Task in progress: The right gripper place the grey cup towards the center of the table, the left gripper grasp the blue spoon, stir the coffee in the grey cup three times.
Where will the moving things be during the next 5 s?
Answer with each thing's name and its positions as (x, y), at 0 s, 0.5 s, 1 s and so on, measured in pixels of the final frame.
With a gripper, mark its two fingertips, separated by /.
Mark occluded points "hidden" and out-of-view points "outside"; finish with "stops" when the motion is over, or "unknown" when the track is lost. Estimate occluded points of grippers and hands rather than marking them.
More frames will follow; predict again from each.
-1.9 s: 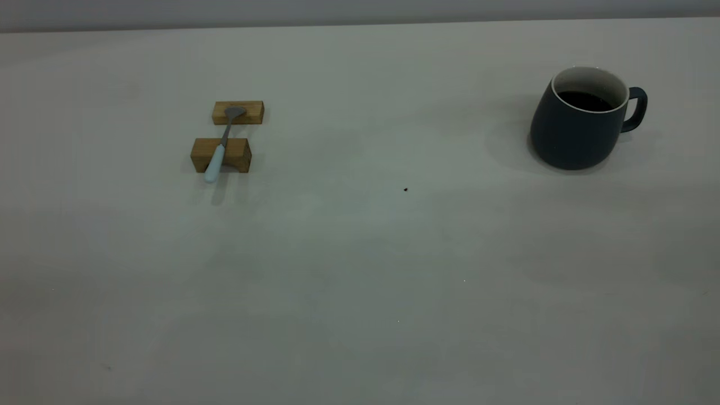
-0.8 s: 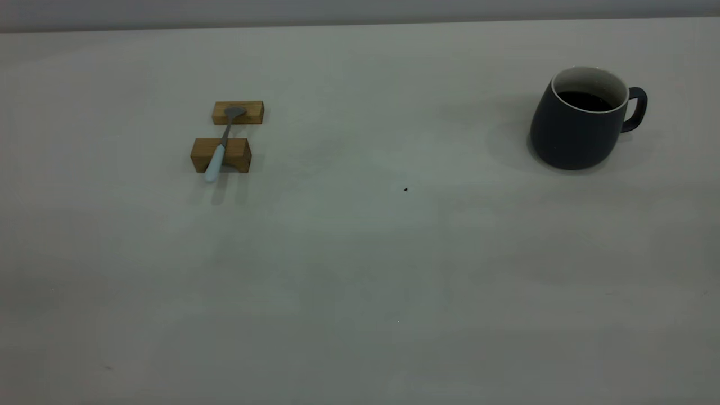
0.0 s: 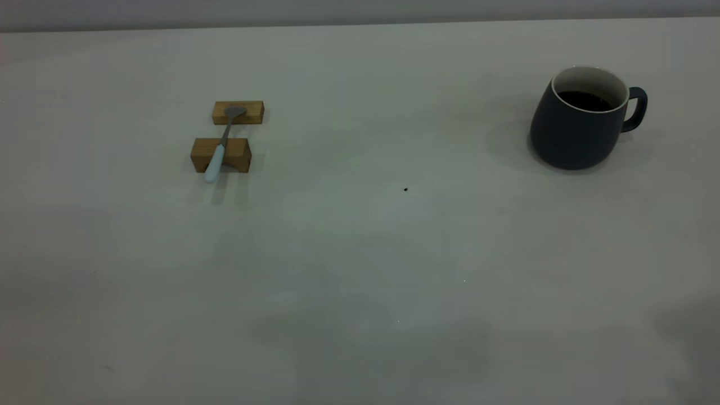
dark grey cup of coffee: (584, 118) (584, 118) (584, 118) (584, 118) (584, 118) (575, 116) (520, 128) (435, 153) (414, 158) stops
robot's right gripper: outside outside (678, 83)/(689, 44) (667, 105)/(663, 59) (659, 124)/(639, 78) (631, 121)/(622, 96) (586, 125)/(583, 114) (479, 154)/(477, 142) (457, 164)/(457, 148) (467, 131)/(478, 82) outside

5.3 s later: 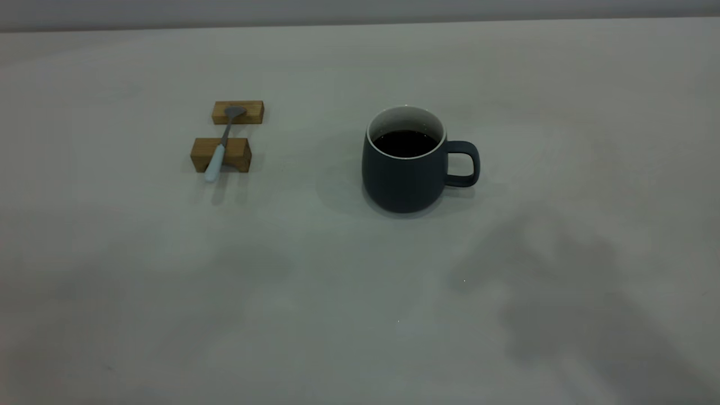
robot's left gripper: outside outside outside outside outside outside outside outside (30, 52)/(100, 44) (147, 137)/(202, 136) (187, 165)/(235, 166)

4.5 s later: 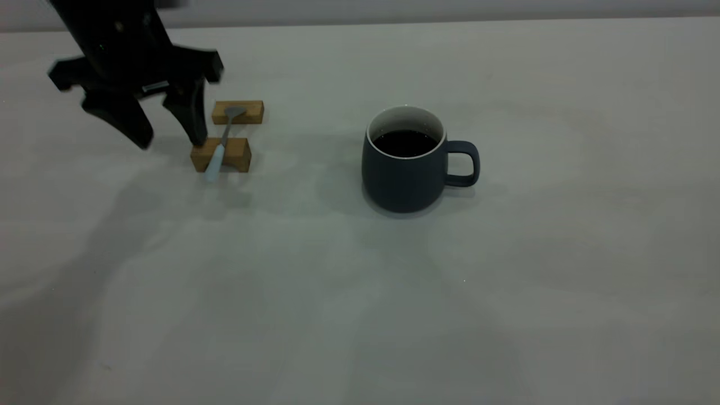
blue-handled spoon: (223, 145) (223, 146) (238, 133) (300, 78) (363, 22) (400, 40) (423, 88) (419, 97) (415, 105) (411, 114) (414, 116)
robot's left gripper: (149, 139)/(204, 138) (188, 165)/(236, 166) (214, 179)/(232, 180) (229, 44)/(242, 39) outside outside (451, 63)/(451, 54) (444, 75)/(443, 66) (457, 88)/(456, 81) (439, 86)/(437, 79) (452, 66)/(451, 58)

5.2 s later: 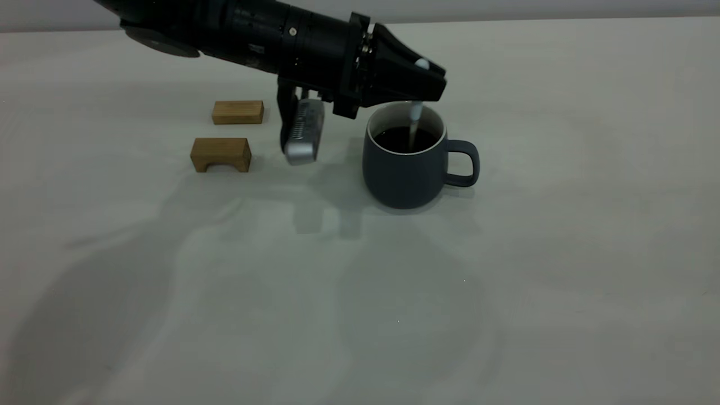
blue-handled spoon: (415, 117) (402, 90) (418, 113) (398, 108) (420, 126) (393, 149) (390, 133) (388, 117) stops
robot's left gripper: (442, 91)/(441, 85) (428, 58)/(428, 50) (442, 90)/(443, 83) (426, 80)/(426, 72) (446, 103)/(448, 93) (432, 123)/(444, 88) (305, 18)/outside outside outside outside outside

